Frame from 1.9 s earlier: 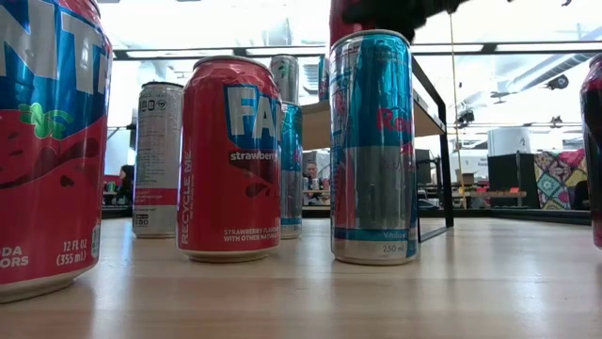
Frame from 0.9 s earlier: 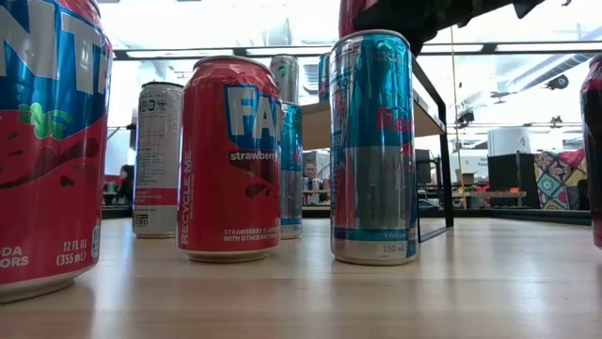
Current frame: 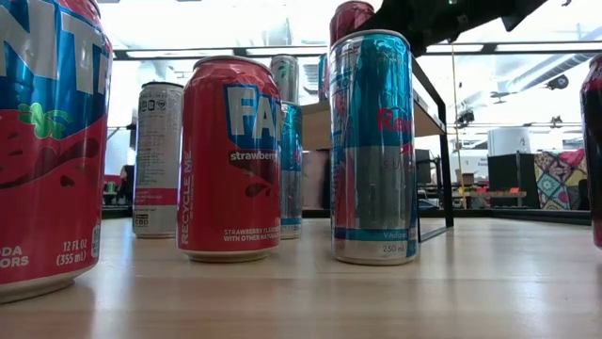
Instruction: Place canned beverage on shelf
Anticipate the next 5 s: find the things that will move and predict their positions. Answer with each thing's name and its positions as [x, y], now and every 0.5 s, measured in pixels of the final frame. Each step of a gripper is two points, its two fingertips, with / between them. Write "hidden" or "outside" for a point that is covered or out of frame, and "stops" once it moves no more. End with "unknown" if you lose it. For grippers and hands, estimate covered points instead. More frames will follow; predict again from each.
red soda can: [352, 45] [356, 53] [357, 57] [357, 57] [357, 57] [357, 57] [357, 57] [366, 58] [373, 58] [374, 58] hidden
robot's left gripper: outside outside outside outside outside outside [314, 35]/[315, 35] [338, 48]/[338, 48] [342, 33]/[342, 33] outside outside
robot's right gripper: [337, 46]/[342, 64] [342, 57]/[346, 72] [343, 59]/[348, 76] [348, 42]/[354, 65] outside/[370, 23] outside outside outside outside outside outside

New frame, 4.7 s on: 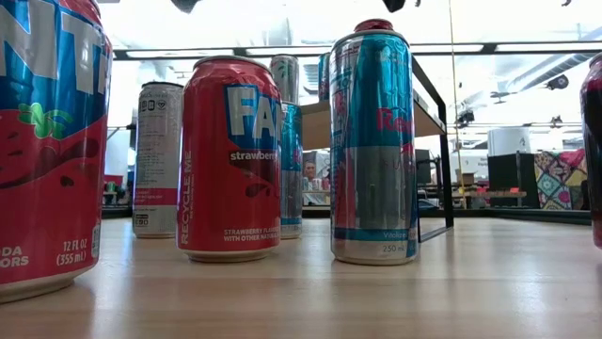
robot's right gripper: outside [333, 10]/[333, 11] [362, 43]/[362, 43] [356, 36]/[356, 36] outside [384, 38]/[384, 39] [390, 43]/[390, 43] [389, 40]/[389, 40] [383, 40]/[384, 40] [382, 45]/[383, 46] [393, 48]/[393, 49]

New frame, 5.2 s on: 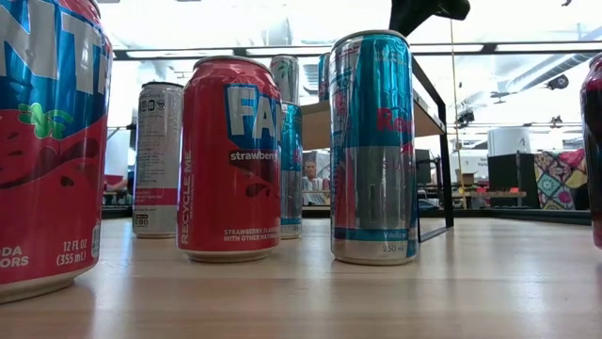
robot's right gripper: [392, 48]/[392, 48] [362, 30]/[363, 31] [342, 14]/[342, 14] [332, 33]/[332, 33] [343, 49]/[343, 50] [353, 53]/[353, 53] [357, 55]/[358, 55] [352, 24]/[352, 24] [370, 31]/[371, 31] [415, 44]/[416, 44] [438, 45]/[439, 45]

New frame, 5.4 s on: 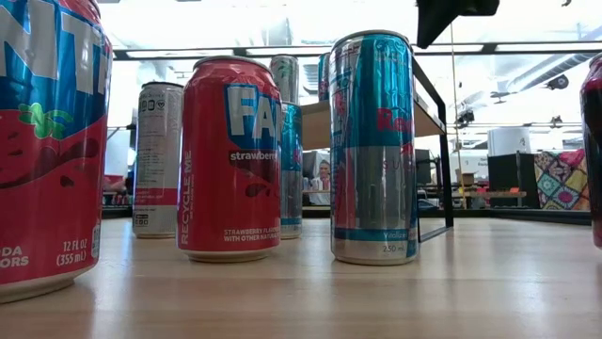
robot's left gripper: outside outside outside outside [375, 6]/[375, 6] [377, 36]/[377, 36] [373, 50]/[373, 50] [367, 66]/[367, 66] [357, 84]/[357, 84] [358, 83]/[358, 83] [366, 80]/[366, 80]
robot's right gripper: [421, 47]/[421, 47] [421, 48]/[421, 48] [431, 32]/[432, 33] [437, 44]/[437, 44] [431, 52]/[431, 52] [422, 63]/[422, 63] [410, 65]/[410, 65] [408, 67]/[408, 67] [424, 62]/[424, 62] [417, 63]/[417, 63] [410, 61]/[410, 61]

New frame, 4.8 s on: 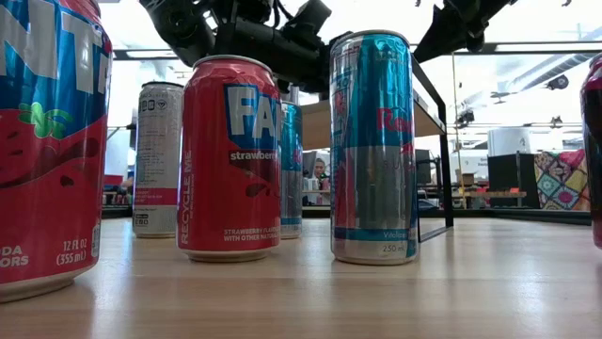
robot's left gripper: [361, 82]/[361, 82] [367, 79]/[367, 79] [367, 79]/[367, 79] [372, 72]/[372, 72] [384, 68]/[384, 68] [390, 81]/[390, 81] [385, 96]/[385, 96] [364, 64]/[364, 64] [299, 10]/[299, 10] outside outside
robot's right gripper: [410, 61]/[410, 61] [418, 60]/[419, 60] [427, 51]/[428, 51] [429, 52]/[429, 52] [434, 56]/[434, 56] [433, 56]/[433, 56] [430, 63]/[431, 63] [434, 31]/[434, 32] outside outside [320, 29]/[320, 30]

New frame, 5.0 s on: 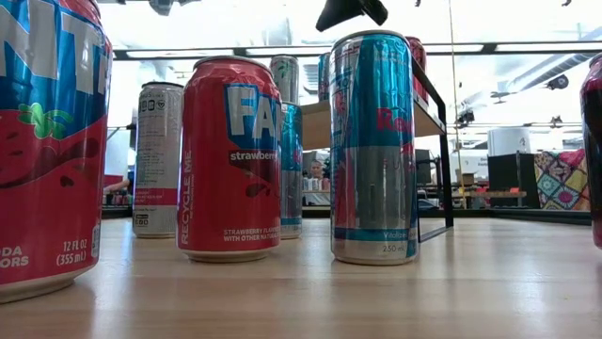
robot's right gripper: [320, 29]/[320, 30] [334, 52]/[334, 52] [338, 54]/[338, 54] [339, 54]/[339, 54] [330, 43]/[330, 43] [331, 52]/[331, 52] [334, 55]/[334, 55] [340, 52]/[340, 52] [337, 50]/[337, 50] [350, 57]/[350, 58] [352, 53]/[353, 53]

